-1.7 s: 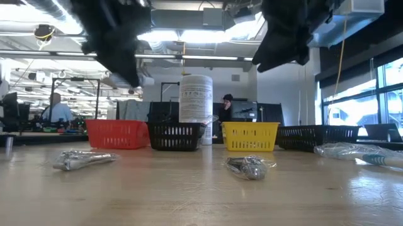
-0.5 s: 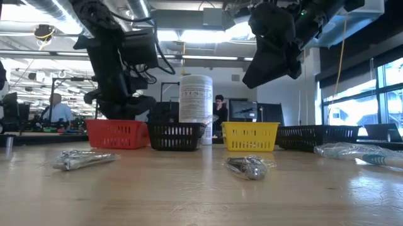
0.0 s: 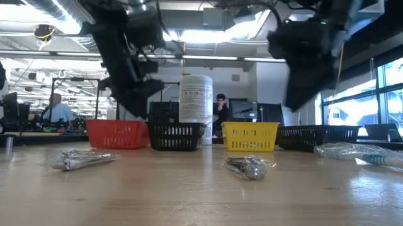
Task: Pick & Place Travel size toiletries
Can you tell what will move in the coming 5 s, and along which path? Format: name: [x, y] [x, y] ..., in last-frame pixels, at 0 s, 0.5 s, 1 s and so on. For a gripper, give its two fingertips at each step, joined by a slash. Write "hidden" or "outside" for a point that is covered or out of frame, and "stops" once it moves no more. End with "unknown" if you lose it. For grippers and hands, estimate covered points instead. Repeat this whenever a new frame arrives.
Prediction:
wrapped blue and white toothbrush: [368, 156] [368, 156] [368, 156] [365, 156] [343, 138] [289, 65] [245, 32] [220, 35] [210, 30] [209, 28] [208, 26]
robot's left gripper: [137, 118]/[143, 120] [148, 91]/[154, 91] [147, 80]/[152, 79] [146, 77]/[152, 76] [146, 77]/[152, 76] [151, 71]/[156, 69] [158, 52]/[160, 47] [181, 51]/[184, 43] [203, 46]/[206, 36] [210, 38]/[211, 24] [213, 33]/[213, 20]
robot's right gripper: [288, 107]/[294, 112] [338, 114]/[346, 118] [361, 150]/[372, 150] [367, 168]/[375, 167] [364, 164]/[367, 164] [254, 53]/[256, 56] [248, 48]/[249, 51] [205, 28]/[206, 31] [201, 13]/[201, 17] [199, 10]/[199, 14] [198, 10]/[198, 14]

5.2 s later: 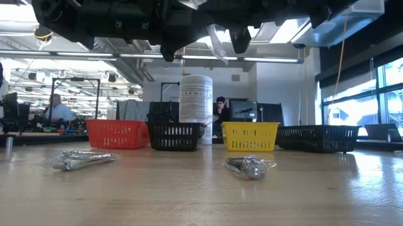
wrapped blue and white toothbrush: [208, 25] [206, 28] [201, 43] [192, 65] [176, 89] [176, 101] [177, 113] [178, 126] stops
robot's left gripper: [213, 31]/[213, 22] [213, 30]/[213, 28] [209, 55]/[209, 53] [197, 75]/[198, 74] [176, 95]/[177, 94] [176, 117]/[178, 117] [171, 126]/[177, 123] [166, 109]/[171, 106] [158, 82]/[161, 76] [116, 104]/[122, 96] [94, 143]/[106, 135]
robot's right gripper: [198, 10]/[198, 14] [197, 13]/[198, 19] [212, 53]/[214, 65] [229, 77]/[231, 87] [229, 78]/[231, 86] [229, 77]/[231, 86] [229, 78]/[231, 86] [229, 78]/[231, 86] [233, 74]/[234, 83] stops

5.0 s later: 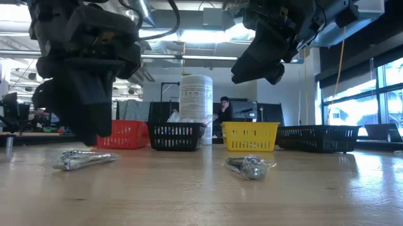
wrapped silver razor: [84, 160] [76, 159] [68, 158] [112, 144] [155, 128] [179, 118] [182, 117] [183, 119] [225, 97] [245, 99] hidden
robot's left gripper: [94, 143]/[106, 135] [80, 167]/[90, 163] [85, 167]/[88, 167] [128, 143]/[129, 142] [173, 122]/[174, 121] [190, 112]/[191, 110] [192, 110]/[193, 108] stops
robot's right gripper: [233, 73]/[233, 81] [233, 74]/[233, 80] [233, 73]/[233, 81] [218, 79]/[218, 84] [209, 126]/[205, 126] [199, 108]/[195, 112] [198, 107]/[196, 109] [199, 111]/[198, 112] [236, 99]/[235, 100] [257, 84]/[258, 84] [248, 121]/[251, 120]

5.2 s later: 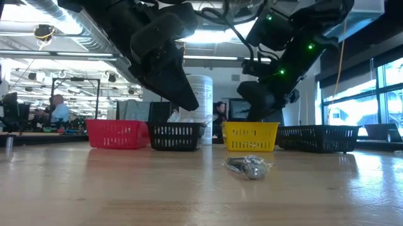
robot's left gripper: [192, 108]/[196, 108] [192, 108]/[196, 108] [192, 108]/[196, 108] [187, 114]/[183, 113] [200, 90]/[191, 88] [202, 91]/[193, 89] [202, 91]/[193, 89] [202, 91]/[193, 89] [202, 91]/[194, 89] [202, 91]/[194, 89] [227, 66]/[234, 55]
robot's right gripper: [247, 124]/[251, 123] [245, 116]/[253, 115] [271, 82]/[276, 88] [305, 76]/[306, 87] [348, 62]/[346, 80] outside outside outside outside outside [322, 70]/[323, 71]

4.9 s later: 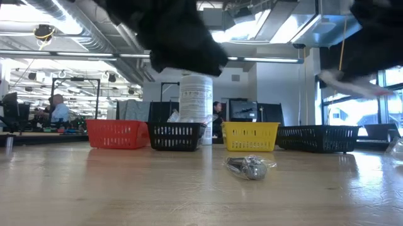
toothpaste tube with red cap: [354, 85] [270, 42] [247, 32] [246, 33] [246, 34] [244, 38] [223, 55] [163, 70] [134, 92] hidden hidden
robot's left gripper: [218, 76]/[223, 66] [242, 61]/[251, 49] [250, 54]/[259, 42] [250, 58]/[257, 50] [253, 55]/[254, 53] [253, 56]/[253, 56] [233, 76]/[233, 76] [153, 87]/[154, 87] [117, 114]/[117, 114] [110, 129]/[111, 130] [103, 126]/[105, 128]
robot's right gripper: [343, 82]/[344, 83] [265, 38]/[266, 39] [241, 29]/[242, 30] [241, 29]/[242, 31] [241, 29]/[242, 31] [240, 30]/[241, 32] [241, 35]/[249, 46] [243, 40]/[252, 54] [243, 41]/[251, 53] [243, 41]/[252, 54] [246, 40]/[253, 57]

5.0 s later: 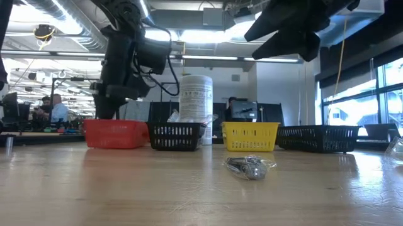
wrapped green and white toothbrush: [397, 151] [397, 151] [397, 151] [397, 154] [396, 156] [353, 133] [281, 93] [217, 54] [213, 42] [222, 38] [227, 35]
robot's left gripper: [103, 126]/[105, 128] [108, 100]/[109, 101] [144, 66]/[146, 64] [148, 58]/[149, 55] [144, 60]/[144, 56] [147, 59]/[148, 55] [150, 62]/[153, 58] [152, 63]/[156, 60] [199, 60]/[202, 55] [192, 57]/[197, 52] [200, 35]/[200, 22]
robot's right gripper: [246, 40]/[253, 57] [312, 79]/[316, 94] outside outside outside [396, 160]/[398, 160] [265, 81]/[267, 82] [207, 51]/[210, 53] [196, 36]/[198, 39] [216, 30]/[218, 31] [211, 21]/[212, 23]

